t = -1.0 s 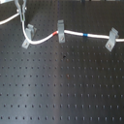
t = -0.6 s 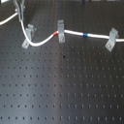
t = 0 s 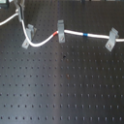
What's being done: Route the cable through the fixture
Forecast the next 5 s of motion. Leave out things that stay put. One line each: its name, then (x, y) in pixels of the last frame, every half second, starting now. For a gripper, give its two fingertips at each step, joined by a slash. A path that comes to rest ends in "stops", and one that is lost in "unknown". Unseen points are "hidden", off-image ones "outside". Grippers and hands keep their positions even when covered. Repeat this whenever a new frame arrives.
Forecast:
white cable with colored bands: (58, 32) (57, 33) (57, 33) (58, 32) (58, 30) (59, 28) (59, 29) (56, 30) (55, 30) (56, 31) (56, 32)
robot gripper: (20, 21)/(23, 20) (22, 24)/(24, 22) (24, 26)/(25, 25) (23, 27)/(24, 25) (20, 25)/(21, 24) (18, 24)/(18, 23) (16, 23)/(17, 22) (20, 12)/(21, 10) (27, 8)/(27, 6) (28, 19)/(28, 18) (27, 22)/(28, 20)

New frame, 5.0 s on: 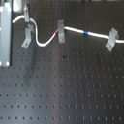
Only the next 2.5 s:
robot gripper: (27, 22)/(28, 20) (26, 21)/(27, 20) (25, 21)/(27, 20) (25, 21)/(28, 19) (24, 19)/(27, 18) (24, 20)/(27, 19)

